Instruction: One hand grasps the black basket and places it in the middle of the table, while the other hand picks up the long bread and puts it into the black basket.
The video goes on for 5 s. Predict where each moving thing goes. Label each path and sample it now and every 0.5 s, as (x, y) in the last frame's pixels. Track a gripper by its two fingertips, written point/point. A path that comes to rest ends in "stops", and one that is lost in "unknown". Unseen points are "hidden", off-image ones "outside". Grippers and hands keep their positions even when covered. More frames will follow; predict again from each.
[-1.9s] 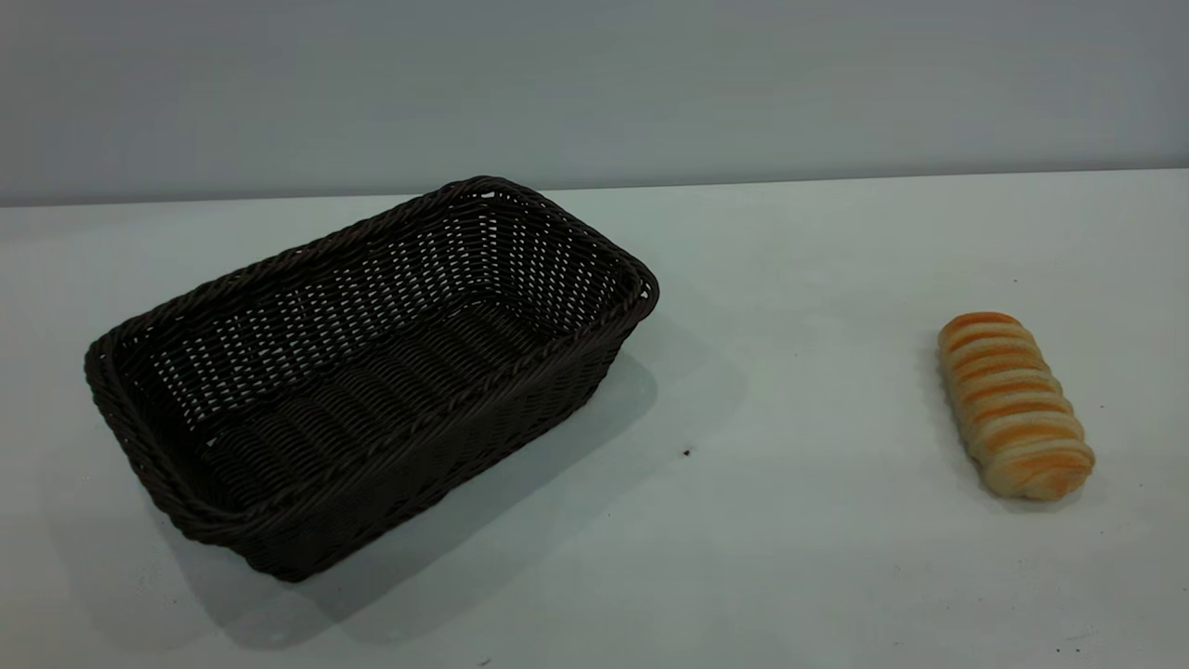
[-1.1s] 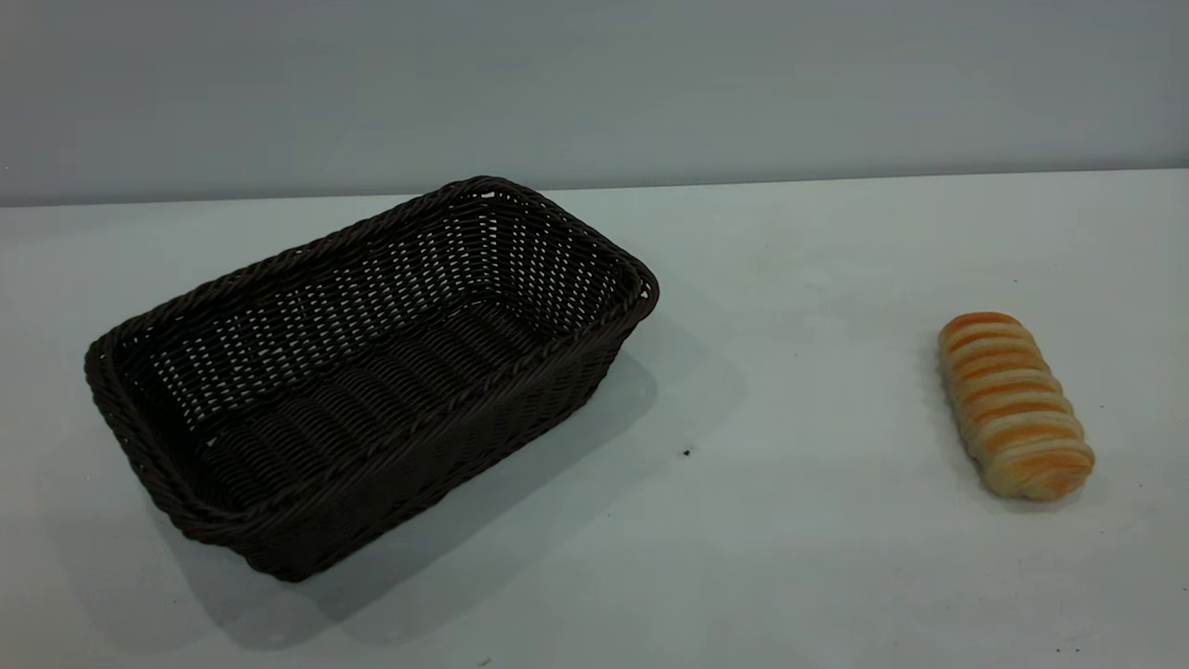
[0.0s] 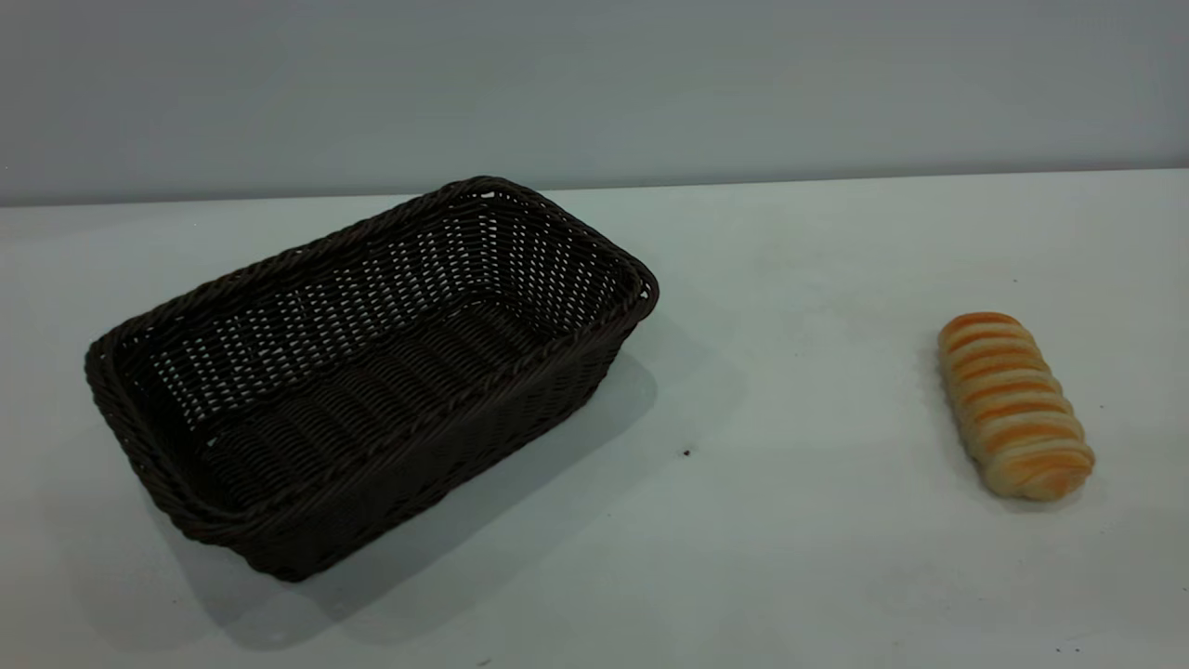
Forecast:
black wicker basket: (372, 375) (372, 375) (372, 375) (372, 375) (372, 375) (398, 361) (424, 347) (480, 350) (536, 352) (551, 355) (552, 357)
robot's left gripper: outside outside outside (37, 456)/(132, 420) (132, 489)/(213, 451) (169, 523)/(234, 490) (198, 428)/(220, 417) (329, 339)/(348, 333) (342, 363)/(368, 356) (304, 337)/(377, 318) (82, 109)/(179, 113)

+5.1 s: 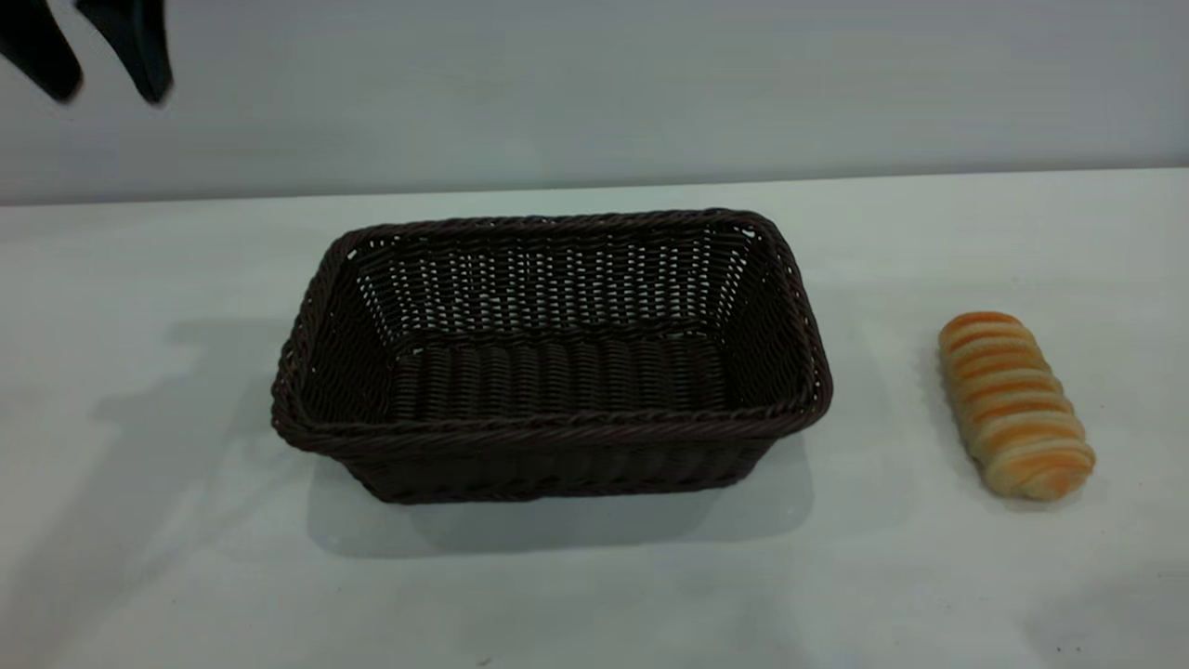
long striped bread: (1014, 405) (1014, 405) (1014, 405) (984, 266) (683, 281) (633, 309) (666, 340) (693, 364) stops
robot's left gripper: (64, 74)/(164, 77) outside outside outside outside outside outside outside outside outside outside
robot's right gripper: outside (1065, 276)/(1126, 275) (1025, 422)/(1080, 413) (1020, 297)/(1026, 296) (639, 218)/(649, 216) (688, 193)/(731, 182) (1138, 19)/outside outside outside outside outside

